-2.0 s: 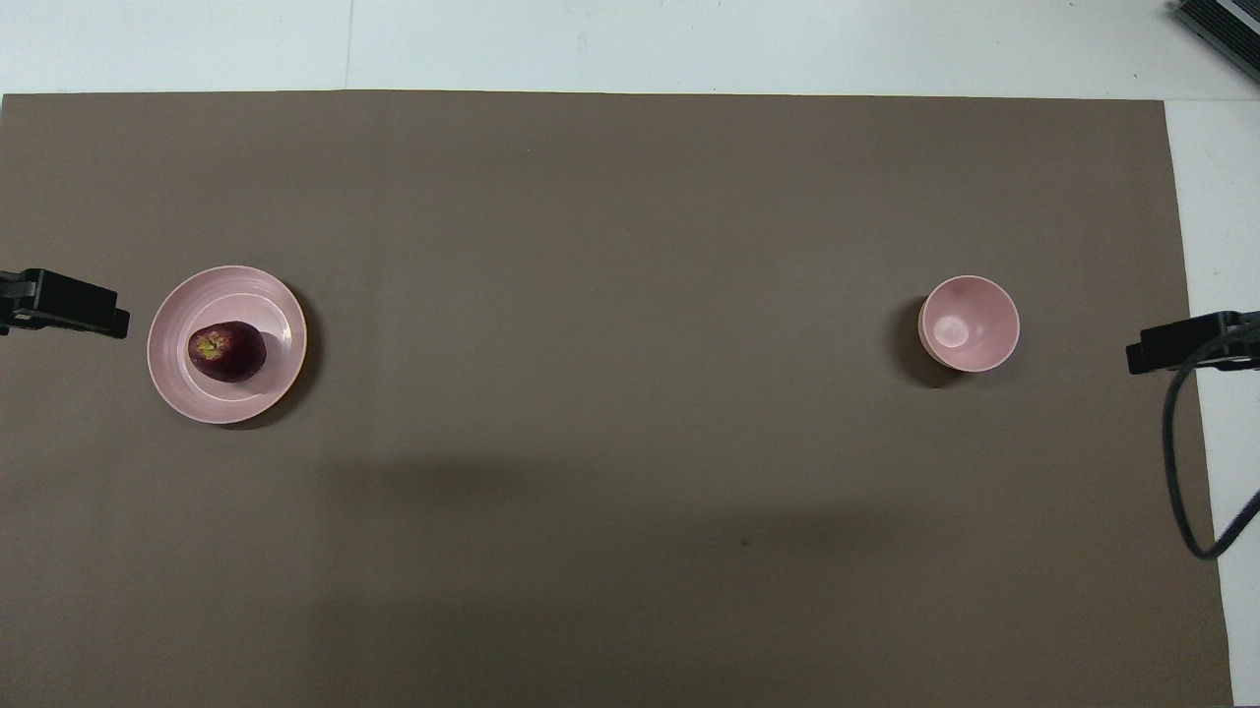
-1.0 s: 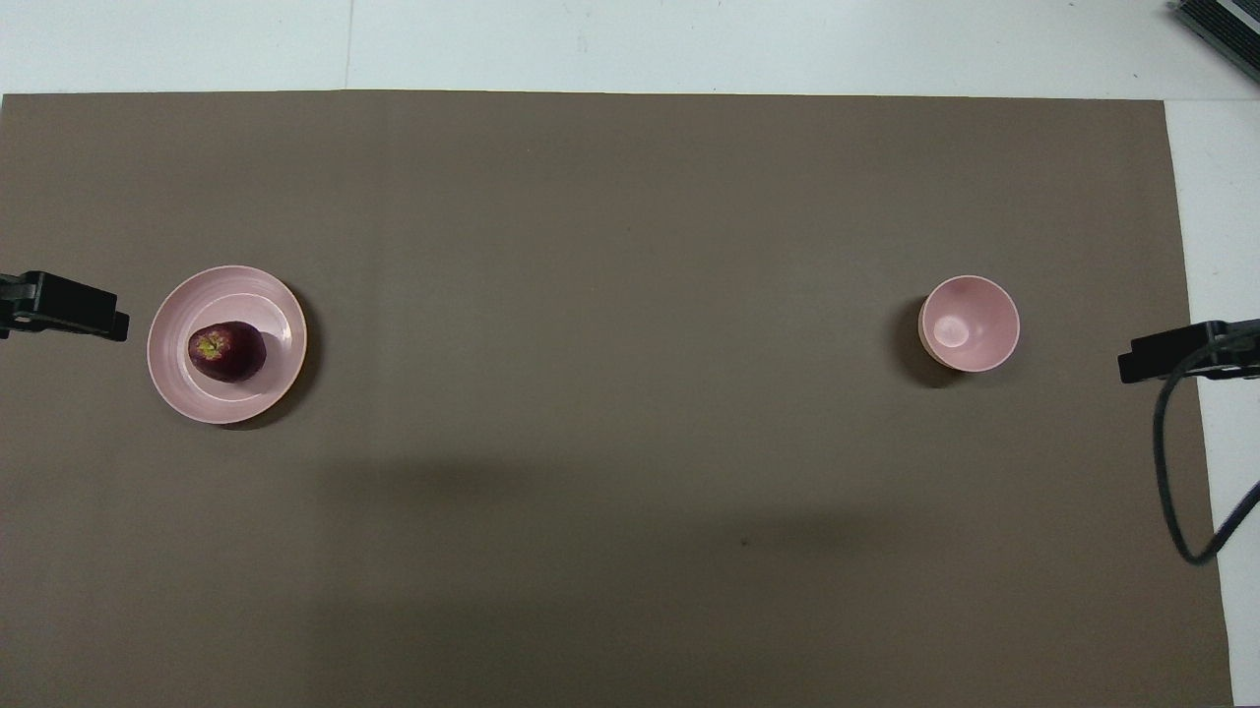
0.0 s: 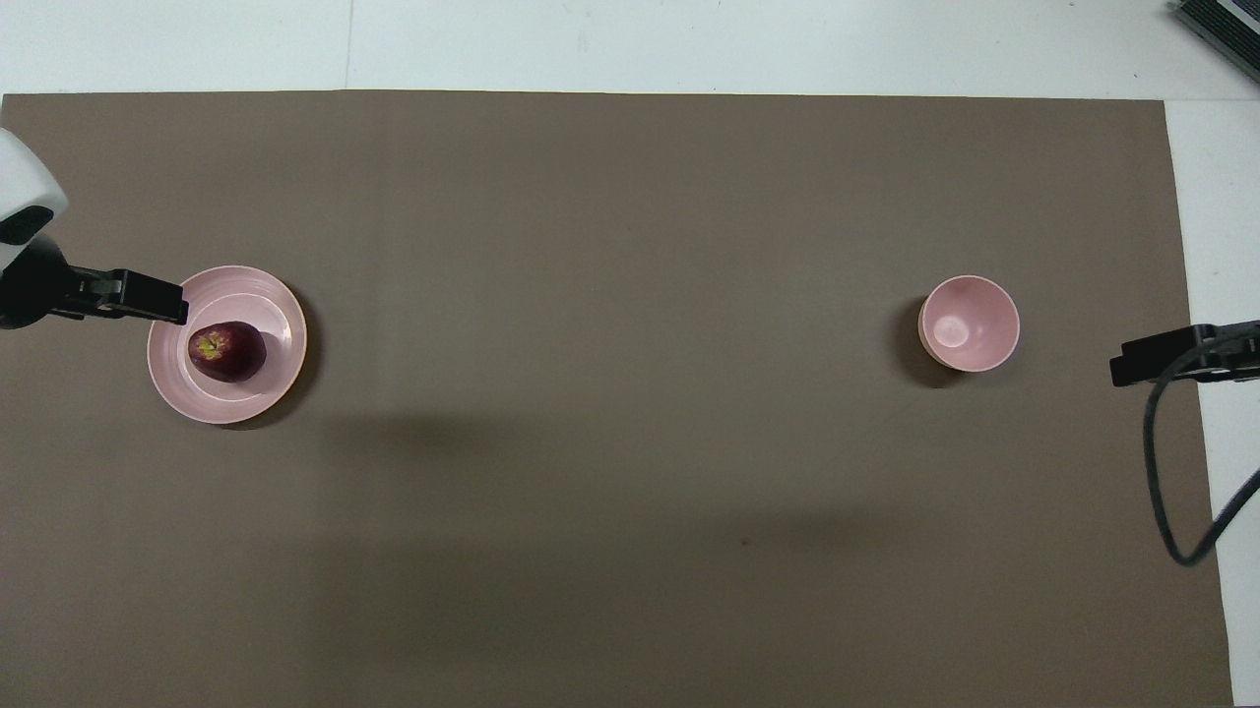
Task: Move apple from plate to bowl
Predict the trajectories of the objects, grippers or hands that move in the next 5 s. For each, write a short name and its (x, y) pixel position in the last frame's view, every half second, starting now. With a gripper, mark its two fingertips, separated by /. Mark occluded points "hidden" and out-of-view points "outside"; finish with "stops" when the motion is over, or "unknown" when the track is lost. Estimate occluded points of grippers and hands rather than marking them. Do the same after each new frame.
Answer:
dark red apple: (226, 350) (226, 350) (226, 350) (226, 350) (226, 350) (218, 339) (185, 307) (146, 285) (144, 308) (227, 341) (368, 363)
robot's left gripper: (177, 312)/(79, 308) (210, 316)/(121, 309) (228, 325)/(147, 318) (258, 346)/(184, 340) (263, 350)/(199, 342) (254, 342)/(199, 335) (204, 300)/(145, 295) (179, 276)/(116, 274) (160, 309)/(89, 313) (263, 324)/(198, 352) (410, 343)/(349, 381)
robot's right gripper: (1238, 371)/(1126, 374) (1236, 375)/(1125, 378) (1234, 377)/(1123, 380) (1233, 382)/(1121, 385) (1236, 381)/(1124, 385) (1222, 367)/(1111, 372) (1217, 367)/(1106, 372) (1169, 364)/(1075, 384) (1020, 365)/(956, 381) (892, 386)/(849, 394) (808, 397)/(779, 393)

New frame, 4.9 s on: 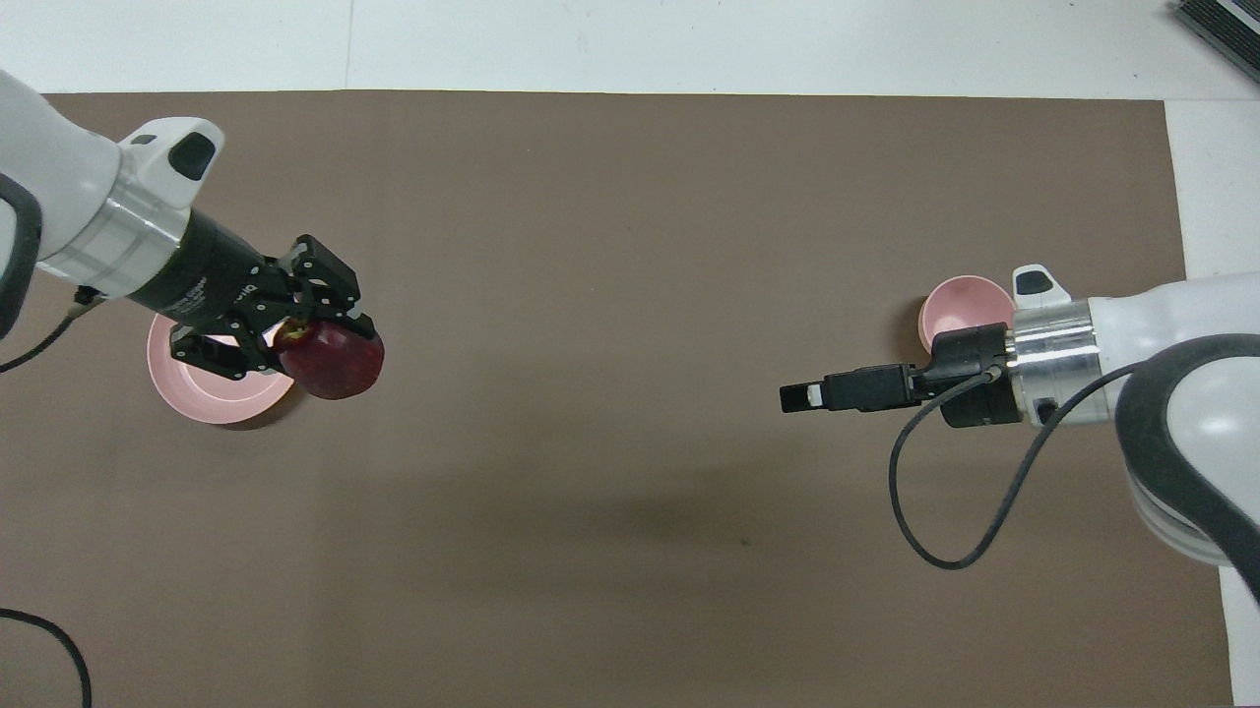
dark red apple: (331, 354) (461, 384) (517, 386) (606, 344) (669, 365) (730, 393) (750, 399) (755, 399) (778, 398) (853, 381) (925, 362)
robot's left gripper: (367, 331)/(308, 370) (498, 358)/(441, 405) (548, 361)/(497, 416) (633, 306)/(603, 384) (672, 321)/(653, 404) (734, 350)/(718, 435) (773, 357)/(762, 442) (772, 354)/(761, 443) (693, 321)/(677, 423) (551, 289)/(522, 380) (489, 290)/(437, 359)
robot's right gripper: (818, 398)/(784, 398) (787, 406)/(766, 396) (772, 432)/(757, 422) (751, 426)/(736, 414) (743, 417)/(728, 400) (744, 404)/(733, 376) (743, 404)/(732, 375) (736, 403)/(726, 376) (763, 404)/(745, 381) (852, 387)/(813, 378) (944, 367)/(890, 373)

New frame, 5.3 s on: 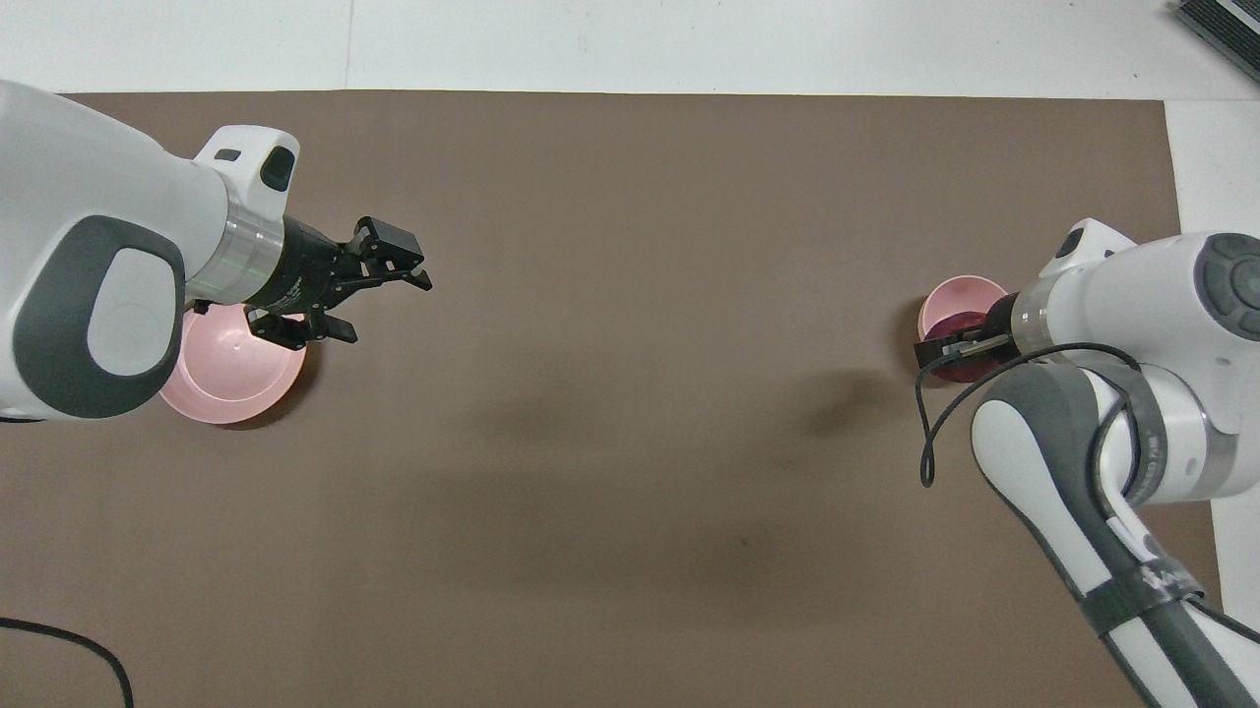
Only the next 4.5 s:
dark red apple: (965, 348) (986, 333) (985, 326) (979, 322) (970, 319) stops
robot's left gripper: (426, 283)/(359, 333) (331, 271)/(246, 287) (205, 274)/(104, 268) (137, 322)/(21, 312) (138, 340)/(22, 330) stops
robot's right gripper: (983, 340)/(925, 354) (1008, 324)/(950, 343) (1008, 315)/(951, 334) (1003, 315)/(949, 333) (1017, 314)/(948, 335) (1032, 301)/(958, 321) (1115, 291)/(1019, 297) (1223, 331)/(1108, 327) (1236, 349)/(1120, 345) (1217, 347)/(1104, 345)

